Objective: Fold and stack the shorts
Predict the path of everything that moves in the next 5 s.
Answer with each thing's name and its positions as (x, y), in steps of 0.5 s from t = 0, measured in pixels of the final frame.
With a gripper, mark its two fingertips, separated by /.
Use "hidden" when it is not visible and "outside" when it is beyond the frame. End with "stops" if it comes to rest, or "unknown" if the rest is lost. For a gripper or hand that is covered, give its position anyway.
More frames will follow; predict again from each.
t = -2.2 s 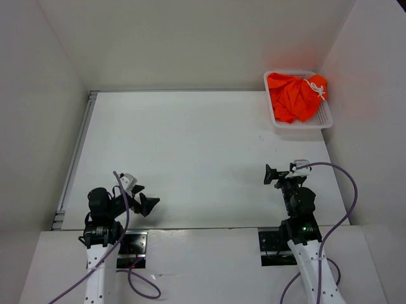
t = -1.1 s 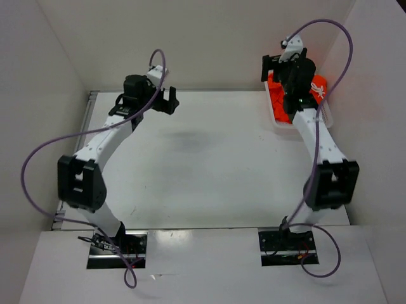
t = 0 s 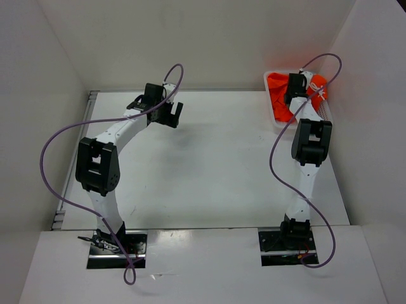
orange drawstring shorts: (296, 97) (296, 98) (291, 91) (243, 86) (197, 137) (187, 156) (199, 163) (211, 168) (211, 168) (195, 147) (156, 101)
robot's left gripper: (161, 117)/(178, 123) (159, 115)/(177, 121) (158, 113)/(176, 119) (138, 108)/(159, 114) (98, 116)/(122, 117) (123, 146)/(142, 149) (128, 152)/(146, 154) (134, 148)/(151, 151) (142, 139)/(159, 142) (139, 137)/(157, 140) (97, 126)/(119, 125)
robot's right gripper: (295, 102)/(295, 102) (288, 87)/(288, 87) (296, 61)/(296, 61) outside (205, 67)/(227, 65) (190, 132)/(207, 122) (211, 154)/(211, 154) (226, 133)/(240, 121) (221, 130)/(234, 123) (219, 111)/(219, 111) (184, 112)/(184, 112)

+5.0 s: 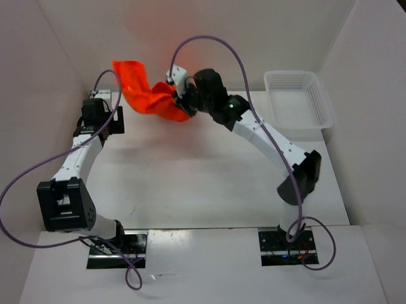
orange drawstring shorts: (154, 96) (180, 147) (180, 147) (180, 146) (180, 133) (181, 119) (188, 142) (192, 154) stops
robot's left gripper: (98, 126)/(120, 125) (125, 153)/(144, 155) (135, 148)/(151, 152) (143, 150)/(155, 152) (150, 147)/(150, 147) (120, 67)/(120, 67) (139, 168)/(154, 175) (143, 171)/(150, 174) (137, 169)/(148, 173) (143, 172)/(143, 172) (138, 169)/(142, 170)
robot's right gripper: (177, 105)/(177, 105) (222, 169)/(222, 169) (224, 167)/(224, 167) (225, 168)/(225, 168) (223, 148)/(224, 148) (227, 80)/(228, 80) (230, 159)/(230, 159) (235, 167)/(235, 166) stops

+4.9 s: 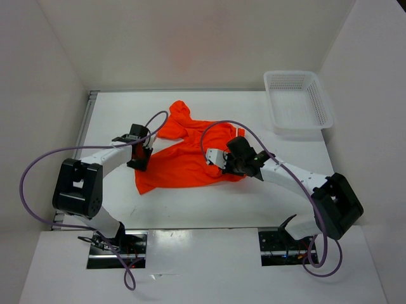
orange drawstring shorts: (191, 154) (191, 153) (182, 118) (192, 132) (191, 164) (193, 173) (193, 174) (191, 172) (184, 154) (183, 151) (183, 151)
robot's left gripper: (138, 168)/(143, 170) (139, 169)/(139, 169) (116, 89)/(116, 89) (122, 157)/(122, 157) (125, 194)/(126, 194) (126, 182)/(134, 185) (136, 159)/(146, 161) (145, 161)/(145, 161) (132, 139)/(134, 139) (123, 157)/(134, 158) (120, 182)/(131, 183)
robot's right gripper: (232, 167)/(232, 167) (232, 167)/(232, 167) (233, 93)/(233, 93) (234, 146)/(234, 146) (234, 187)/(234, 186) (232, 205)/(227, 183) (226, 171)/(226, 171) (226, 172)/(226, 172) (224, 140)/(224, 140) (218, 156)/(222, 144) (229, 177)/(230, 171)

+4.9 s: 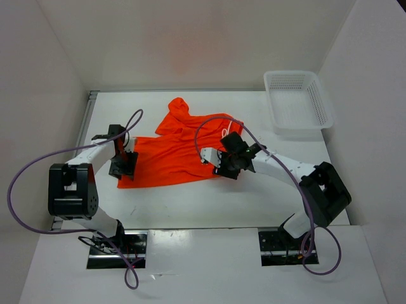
orange drawstring shorts: (183, 151) (183, 152) (186, 159) (187, 160) (187, 159) (188, 154) stops
robot's left gripper: (122, 179)/(133, 179) (124, 187)/(124, 187) (124, 190)/(128, 191) (120, 170)/(129, 170) (129, 157)/(136, 157) (131, 146)/(138, 147) (132, 146)/(139, 147) stops
robot's right gripper: (226, 175)/(227, 165) (233, 173)/(233, 173) (240, 183)/(239, 178) (229, 167)/(229, 162) (222, 177)/(222, 177) (233, 179)/(233, 179) (206, 156)/(206, 156) (182, 175)/(183, 173) (176, 180)/(176, 178) (179, 183)/(179, 179) (180, 185)/(180, 181)

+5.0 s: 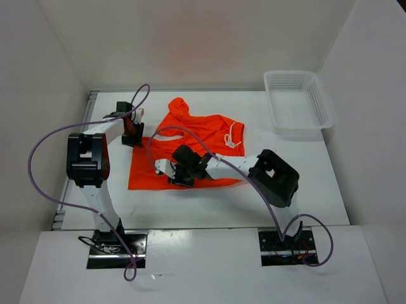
robot's left gripper: (135, 146)/(142, 147) (135, 146)/(142, 147) (135, 146)/(142, 147) (135, 146)/(142, 147) (134, 146)/(142, 147) (134, 146)/(142, 147) (134, 159)/(142, 161) (133, 193)/(140, 196) (142, 149)/(149, 151) (161, 129)/(168, 131) (163, 132)/(163, 132)
robot's right gripper: (180, 186)/(180, 182) (179, 188)/(180, 180) (180, 188)/(181, 183) (181, 186)/(181, 186) (187, 190)/(187, 189) (191, 198)/(191, 194) (230, 168)/(230, 168) (240, 178)/(240, 178) (215, 138)/(217, 136) (230, 123)/(233, 122) (233, 120)/(238, 118)

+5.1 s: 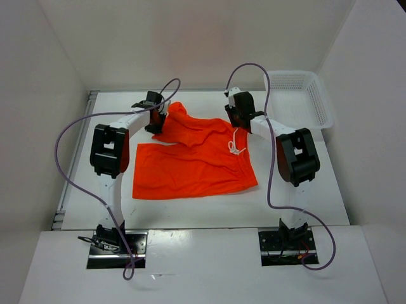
orange drawstring shorts: (191, 159) (190, 160) (190, 159) (190, 158) (191, 155) (191, 155) (188, 172) (185, 175) stops
robot's left gripper: (157, 135)/(157, 135) (146, 120)/(156, 122) (160, 105)/(171, 107) (171, 115)/(171, 115) (164, 112)/(164, 112) (137, 117)/(137, 117) (133, 173)/(133, 173) (130, 188)/(136, 189) (127, 189)/(134, 190) (130, 194)/(136, 194) (134, 193)/(134, 193)
robot's right gripper: (233, 120)/(238, 118) (232, 123)/(238, 121) (233, 128)/(240, 125) (231, 135)/(242, 128) (238, 130)/(238, 130) (239, 119)/(239, 119) (231, 158)/(232, 157) (223, 178)/(226, 163) (221, 170)/(226, 159) (223, 170)/(232, 163) (234, 163)/(242, 163)

